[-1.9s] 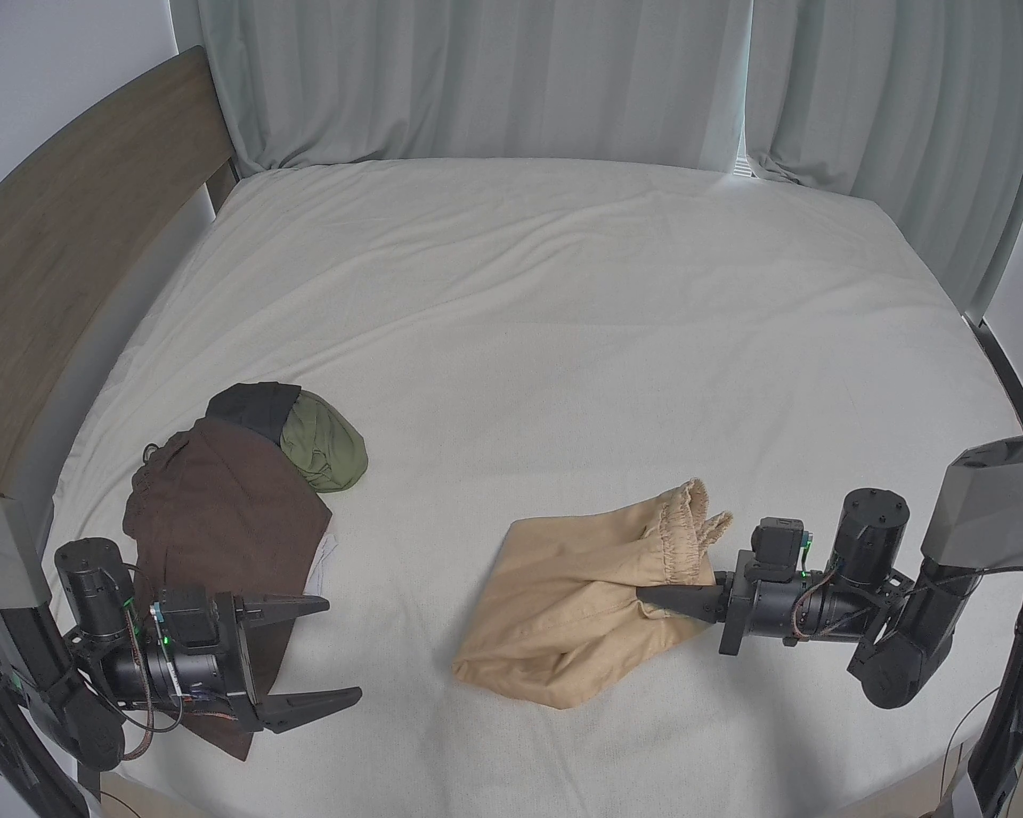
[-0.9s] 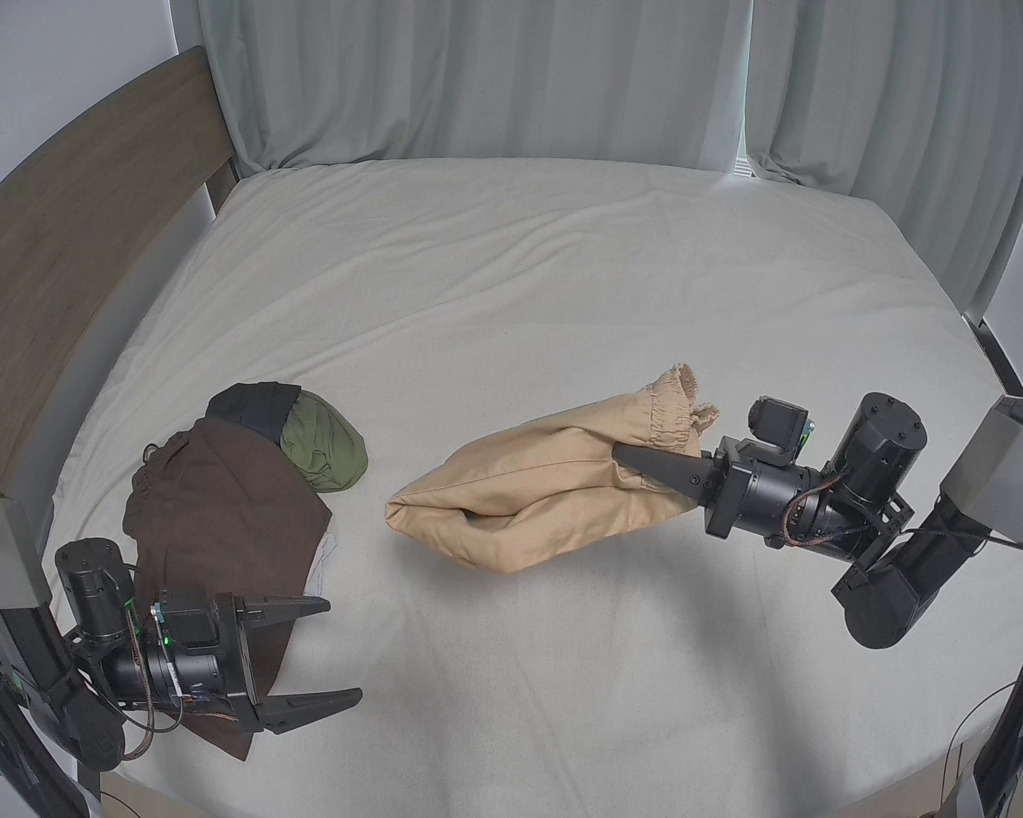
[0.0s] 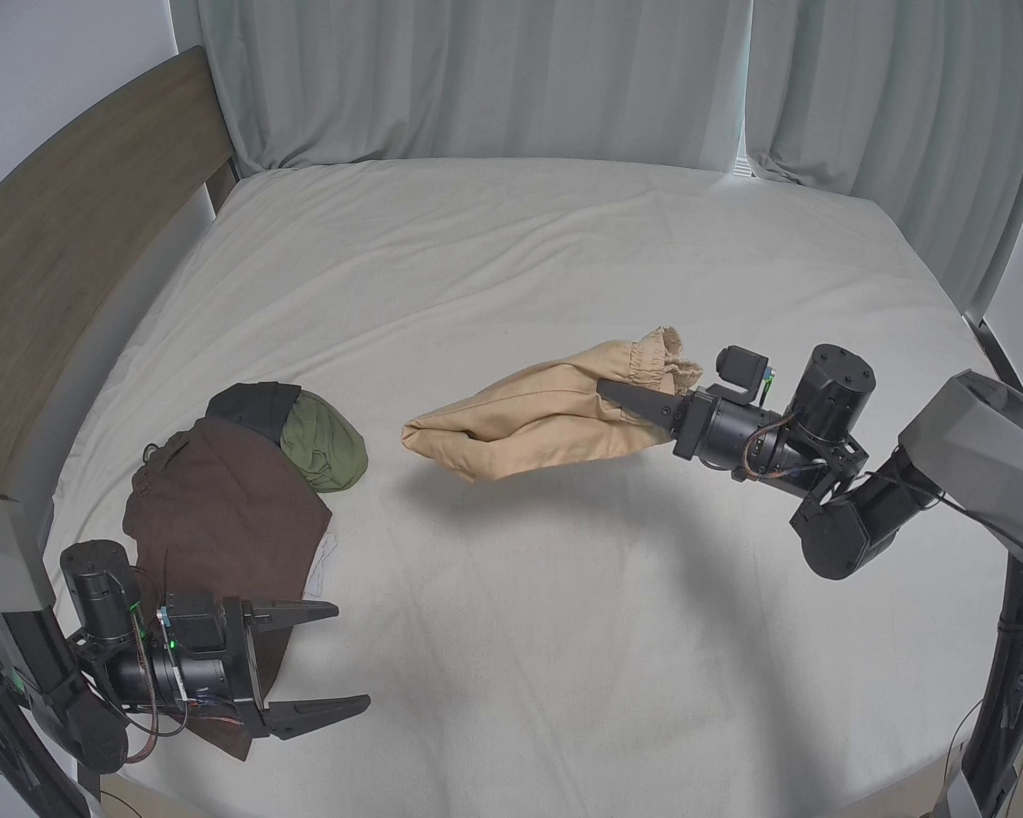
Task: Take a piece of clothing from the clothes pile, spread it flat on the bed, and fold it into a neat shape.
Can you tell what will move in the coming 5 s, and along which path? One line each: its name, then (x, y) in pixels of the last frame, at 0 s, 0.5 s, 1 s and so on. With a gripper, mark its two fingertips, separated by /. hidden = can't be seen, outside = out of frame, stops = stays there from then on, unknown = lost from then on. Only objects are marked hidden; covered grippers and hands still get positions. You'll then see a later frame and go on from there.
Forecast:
tan shorts: (553, 409) (544, 377) (544, 392) (552, 380) (553, 348) (548, 414) (546, 441) (546, 454) stops
robot's right gripper: (602, 382)/(605, 381) (587, 343)/(590, 344) (583, 378)/(587, 380) (588, 347)/(592, 349) (590, 311)/(594, 313) (589, 415)/(593, 417) (588, 476)/(592, 477) (573, 490)/(594, 493) (589, 510)/(618, 510) (601, 461)/(630, 455) (579, 425)/(609, 424)

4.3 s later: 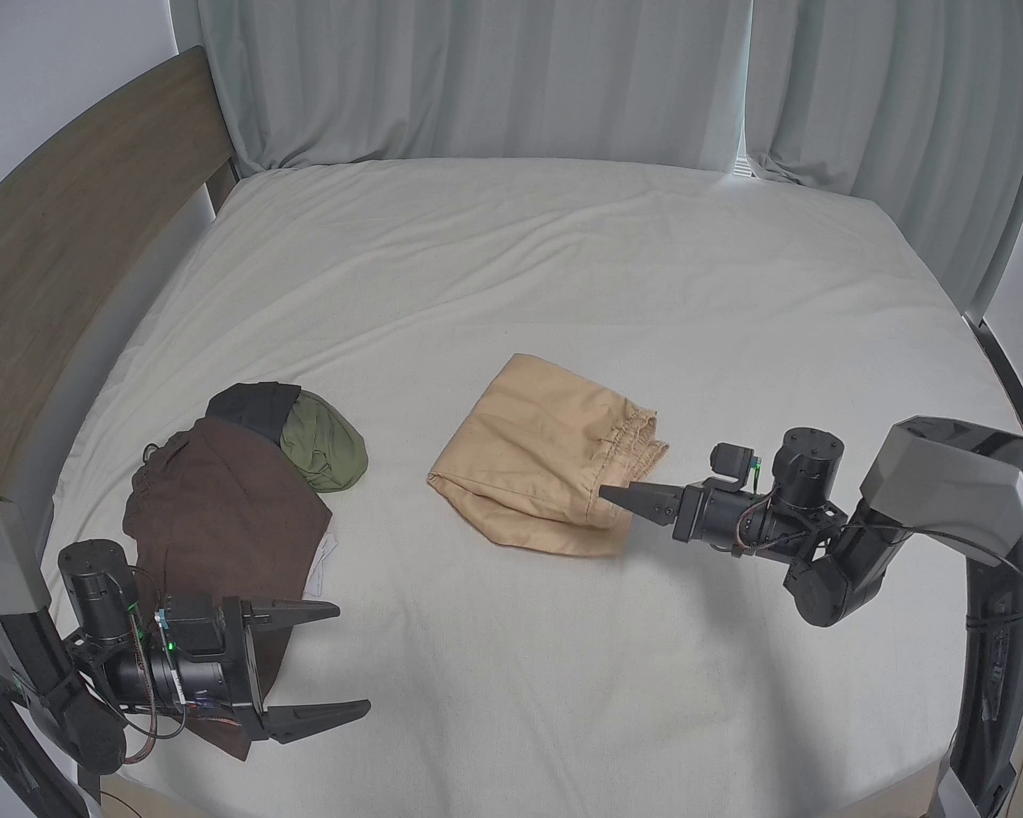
robot's left gripper: (338, 614)/(366, 706) (338, 614)/(366, 706) (340, 617)/(368, 708) (339, 616)/(367, 707) (354, 624)/(380, 720) (372, 627)/(399, 731) (358, 612)/(392, 722) (331, 615)/(364, 755) (285, 614)/(326, 761) (201, 664)/(260, 813) (112, 705)/(198, 811)
robot's right gripper: (603, 488)/(632, 483) (589, 422)/(618, 420) (573, 452)/(604, 453) (571, 471)/(603, 472) (598, 428)/(633, 422) (701, 505)/(748, 446) (869, 518)/(919, 448) (944, 600)/(974, 534) (935, 777)/(958, 675) (966, 692)/(1012, 639) (970, 681)/(1022, 636)

